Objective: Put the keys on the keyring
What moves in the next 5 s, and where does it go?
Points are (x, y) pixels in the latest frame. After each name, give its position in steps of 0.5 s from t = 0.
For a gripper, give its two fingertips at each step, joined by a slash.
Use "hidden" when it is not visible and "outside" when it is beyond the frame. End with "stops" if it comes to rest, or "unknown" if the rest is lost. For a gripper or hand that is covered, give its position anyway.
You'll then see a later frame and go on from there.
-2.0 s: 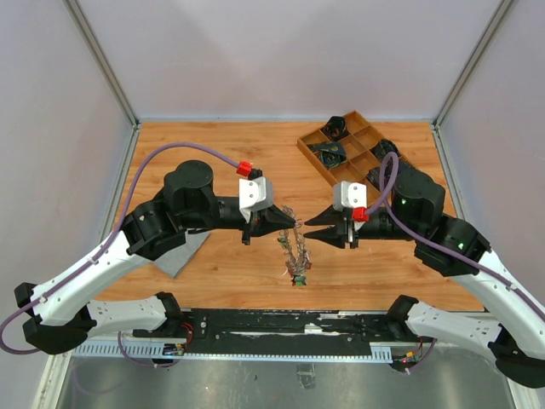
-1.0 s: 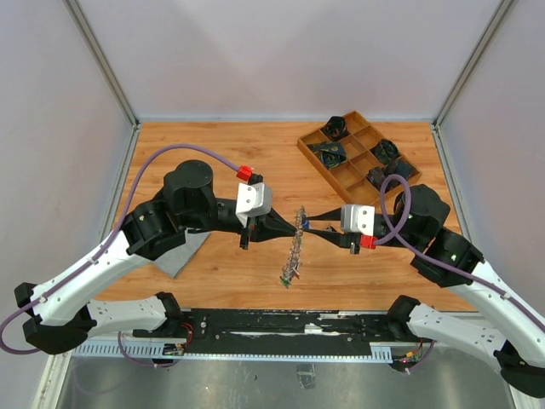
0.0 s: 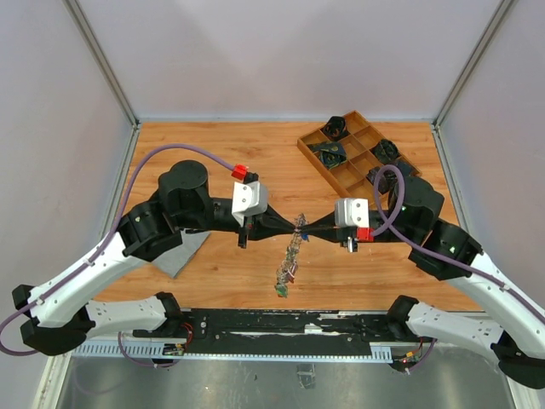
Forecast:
large keyring with many keys: (292, 254) (302, 233) (297, 238) (296, 241) (295, 241) (295, 240) (294, 239) (290, 223) (287, 220) (284, 221) (285, 229)
robot's left gripper: (294, 230)/(294, 230) (288, 214)/(288, 229) (292, 208)/(294, 224) (296, 207)/(299, 221) (298, 213)/(298, 216) (297, 212)/(298, 216) (297, 214)/(297, 214) (290, 210)/(290, 210) (287, 205)/(287, 205) (283, 206)/(283, 206) (282, 208)/(282, 208)
robot's right gripper: (297, 230)/(297, 230) (301, 223)/(301, 223) (301, 220)/(301, 220) (300, 220)/(300, 220) (299, 217)/(299, 217) (298, 218)/(298, 218) (300, 219)/(300, 215) (320, 206)/(325, 191) (321, 200)/(331, 190) (331, 220)/(342, 217) (327, 223)/(338, 222)

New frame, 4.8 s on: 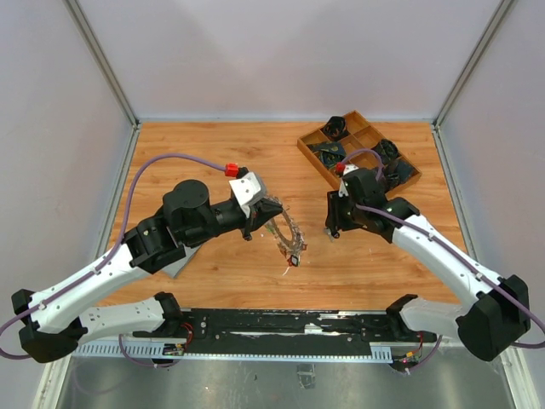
key with black tag: (332, 233) (332, 233) (332, 233) (330, 231) (326, 226) (318, 222) (315, 220) (307, 224) (299, 224) stops
robot's right gripper: (328, 223)/(338, 221) (323, 225)/(333, 224) (324, 228)/(331, 227) (328, 228)/(331, 227) (332, 222)/(332, 222) (320, 219)/(320, 219) (322, 219)/(322, 219) (316, 220)/(316, 220) (304, 221)/(304, 221) (298, 221)/(298, 221) (299, 217)/(299, 217)

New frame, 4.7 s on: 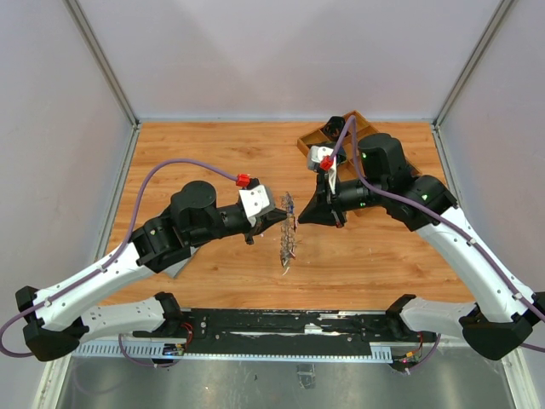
large keyring with many keys: (288, 229) (289, 235) (287, 233) (284, 230) (278, 225) (274, 217) (269, 216) (270, 214) (269, 215) (268, 219) (268, 221)
key with black tag: (295, 224) (299, 220) (305, 263) (312, 306) (319, 332) stops
robot's left gripper: (287, 216)/(287, 216) (287, 216)/(287, 216) (286, 216)/(286, 216) (284, 214)/(284, 214) (276, 204)/(276, 204) (269, 199)/(269, 199) (262, 196)/(262, 196) stops
robot's right gripper: (298, 220)/(298, 220) (299, 216)/(299, 216) (297, 216)/(297, 216) (297, 219)/(298, 218) (320, 231)/(326, 224) (317, 300)/(327, 292) (310, 332)/(320, 321) (315, 336)/(322, 328) (317, 332)/(320, 328) (315, 318)/(315, 318) (313, 323)/(320, 314)

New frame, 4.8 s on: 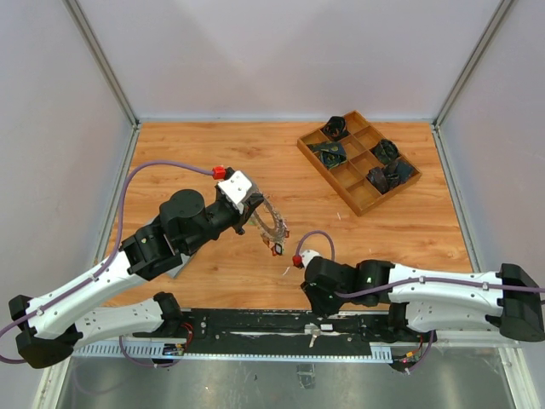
robot's right gripper: (314, 311)/(318, 307) (314, 332)/(320, 322) (313, 332)/(317, 327) (317, 323)/(317, 323) (314, 322)/(319, 314) (310, 334)/(317, 323) (313, 333)/(315, 329) (317, 321)/(317, 321) (318, 315)/(322, 311) (318, 328)/(323, 322) (316, 332)/(318, 328)

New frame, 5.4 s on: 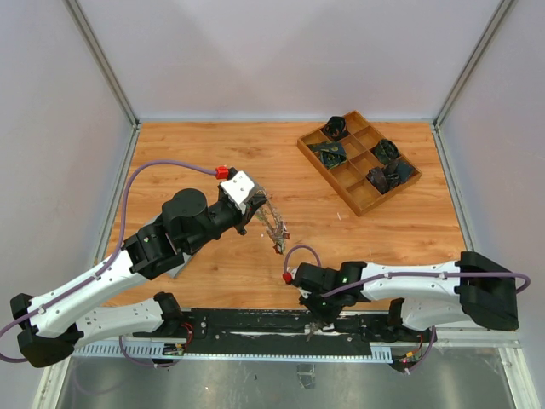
large keyring with many keys: (272, 219) (271, 218) (272, 217) (270, 218) (268, 218) (268, 217) (267, 215) (268, 216) (274, 220) (281, 223) (284, 226)
key with black tag: (319, 330) (318, 316) (315, 304) (313, 299) (313, 299) (313, 299) (312, 295) (305, 275) (299, 254) (293, 233) (289, 219)
robot's left gripper: (266, 197)/(266, 197) (266, 197)/(266, 197) (268, 198)/(268, 198) (267, 199)/(267, 199) (263, 197)/(263, 197) (263, 197)/(263, 197) (263, 197)/(263, 197) (263, 197)/(263, 197) (277, 207)/(277, 207) (280, 210)/(280, 210) (280, 210)/(280, 210)
robot's right gripper: (321, 325)/(321, 324) (319, 311)/(319, 311) (308, 273)/(309, 272) (312, 275)/(318, 267) (305, 296)/(312, 287) (304, 295)/(308, 290) (307, 293)/(307, 293) (307, 266)/(307, 266) (300, 221)/(300, 221) (293, 214)/(294, 214) (290, 212)/(290, 212)

